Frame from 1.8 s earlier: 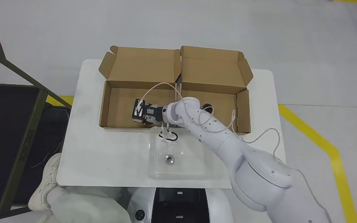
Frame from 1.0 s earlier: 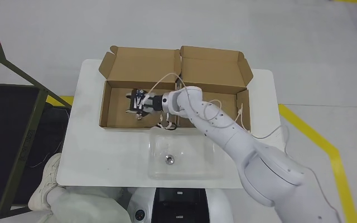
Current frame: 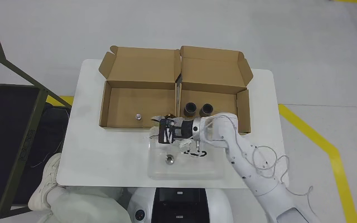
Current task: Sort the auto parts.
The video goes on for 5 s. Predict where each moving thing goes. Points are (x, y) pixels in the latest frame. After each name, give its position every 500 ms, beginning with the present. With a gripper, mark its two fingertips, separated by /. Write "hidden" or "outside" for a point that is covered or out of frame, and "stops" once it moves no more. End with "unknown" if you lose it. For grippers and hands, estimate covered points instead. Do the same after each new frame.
large silver metal socket: (170, 159) (170, 159) (170, 159) (170, 159) (170, 159) (170, 159) (167, 152) (164, 144) (162, 130) (167, 116) (180, 114)
robot's right gripper: (151, 139)/(153, 117) (162, 153)/(163, 130) (168, 165)/(168, 143) (172, 173)/(170, 148) (170, 174)/(168, 148) (168, 168)/(166, 152) (166, 159)/(165, 151) (163, 149)/(164, 141) (158, 134)/(159, 125) (163, 118)/(166, 109) (181, 118)/(186, 108)

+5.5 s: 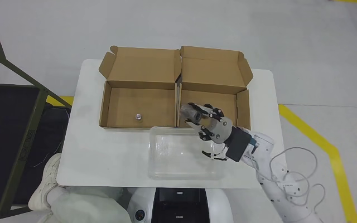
large silver metal socket: (190, 113) (179, 112) (163, 108) (157, 103) (155, 106) (154, 109) (153, 112) stops
robot's right gripper: (187, 119)/(192, 108) (176, 116)/(181, 106) (158, 112)/(161, 103) (152, 106)/(156, 98) (149, 108)/(151, 101) (150, 110)/(151, 104) (149, 112)/(151, 106) (148, 116)/(151, 105) (145, 109)/(149, 95) (146, 102)/(151, 86) (159, 109)/(166, 88)

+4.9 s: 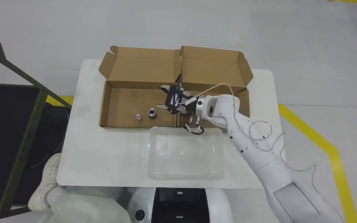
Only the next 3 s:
robot's right gripper: (156, 108)/(163, 87) (174, 120)/(187, 92) (194, 131)/(214, 99) (221, 139)/(247, 110) (242, 142)/(274, 117) (246, 141)/(279, 117) (246, 141)/(279, 117)

